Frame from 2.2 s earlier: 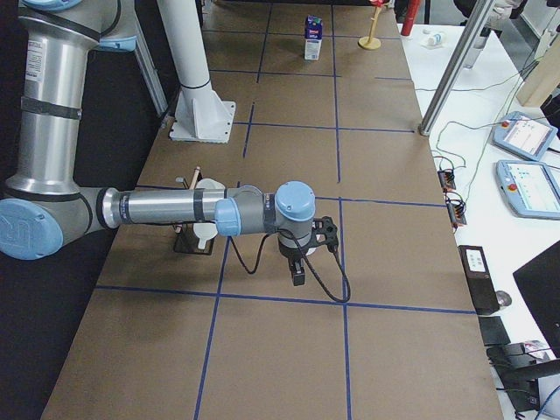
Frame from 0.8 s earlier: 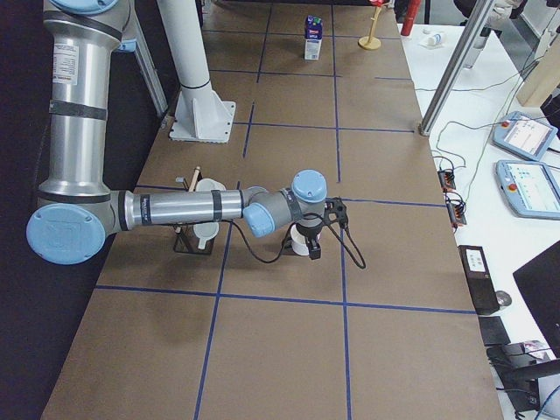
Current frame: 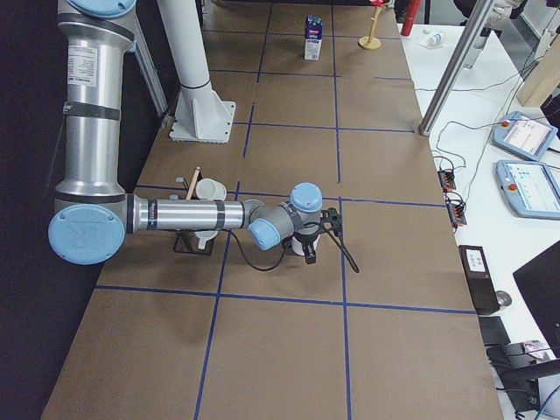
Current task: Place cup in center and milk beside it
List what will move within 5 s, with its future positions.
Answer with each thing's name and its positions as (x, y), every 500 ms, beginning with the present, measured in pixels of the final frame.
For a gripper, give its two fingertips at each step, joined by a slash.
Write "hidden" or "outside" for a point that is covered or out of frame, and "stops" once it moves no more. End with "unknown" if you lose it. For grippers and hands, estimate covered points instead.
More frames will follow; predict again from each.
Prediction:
white cup with black handle: (304, 241) (305, 237) (308, 231) (320, 184) (326, 148) (322, 129) (320, 124) stops
robot's left gripper: (308, 3)/(304, 9) (308, 3)/(304, 9) (308, 3)/(305, 9) (309, 3)/(305, 9) (309, 2)/(305, 8) (308, 2)/(304, 9) (308, 3)/(304, 9) (308, 2)/(304, 9) (310, 2)/(306, 8) outside/(315, 7) outside/(318, 6)
robot's right gripper: (303, 238)/(309, 260) (304, 249)/(306, 257) (313, 237)/(313, 238) (331, 190)/(332, 191) (328, 147)/(328, 147) (322, 130)/(321, 131) (317, 132)/(317, 133) (320, 127)/(318, 133) (332, 112)/(329, 127) (349, 130)/(351, 149) (346, 191)/(355, 214)

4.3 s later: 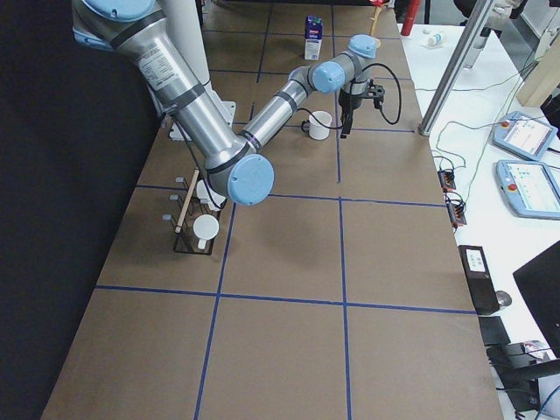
blue and white milk carton: (313, 38) (313, 38) (313, 38) (313, 38) (313, 38) (313, 38) (313, 38) (317, 39) (324, 43) (323, 61) (321, 79)
robot's left gripper: (315, 1)/(311, 7) outside/(317, 6) outside/(320, 4) outside/(323, 2) (322, 13)/(320, 20) (320, 21)/(318, 29) (320, 28)/(318, 36) (321, 33)/(320, 38) (330, 34)/(329, 37) (329, 56)/(329, 59) (326, 81)/(326, 86)
robot's right gripper: (341, 119)/(341, 136) (353, 165)/(360, 186) (321, 233)/(332, 261) (301, 258)/(309, 287) stops

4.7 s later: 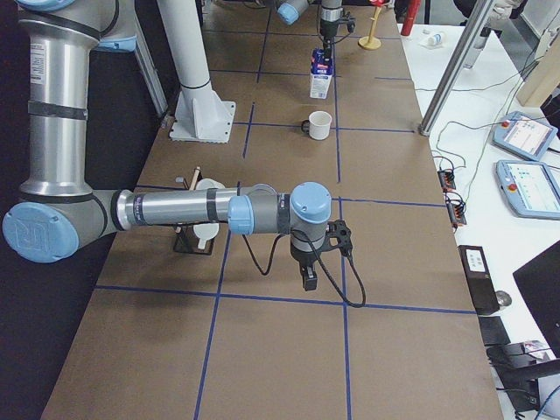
blue and white milk carton: (321, 73) (321, 83) (322, 93) (322, 103) stops
robot's left gripper: (327, 70)/(328, 74) (324, 87)/(325, 92) (327, 94)/(327, 99) (330, 91)/(330, 101) (337, 68)/(337, 78) (340, 34)/(336, 43) (332, 10)/(326, 17) (317, 7)/(313, 14) stops

